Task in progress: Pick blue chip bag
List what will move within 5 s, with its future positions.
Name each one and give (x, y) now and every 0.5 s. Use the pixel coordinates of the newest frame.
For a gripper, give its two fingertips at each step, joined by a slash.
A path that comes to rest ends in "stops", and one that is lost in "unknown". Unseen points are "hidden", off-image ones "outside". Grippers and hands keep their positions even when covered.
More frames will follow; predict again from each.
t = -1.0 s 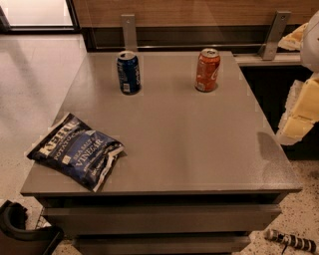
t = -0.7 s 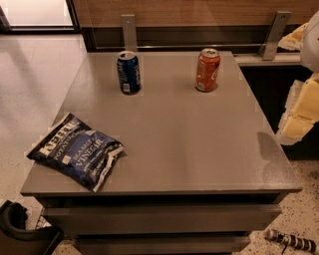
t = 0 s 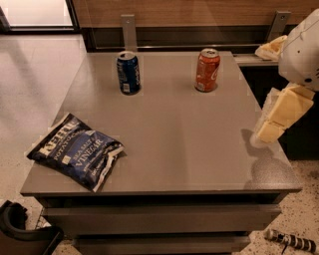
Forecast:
blue chip bag: (75, 151) (75, 151) (75, 151) (75, 151) (75, 151) (70, 151) (64, 151) (60, 149) (57, 143) stops
robot gripper: (255, 143)/(257, 52) (207, 146)/(218, 57) (159, 149)/(179, 61) (124, 153)/(149, 64) (109, 157)/(137, 72) (90, 168)/(117, 96) (71, 178)/(97, 120) (59, 181)/(81, 137) (62, 168)/(75, 142) (64, 163)/(73, 146) (64, 162)/(72, 147)

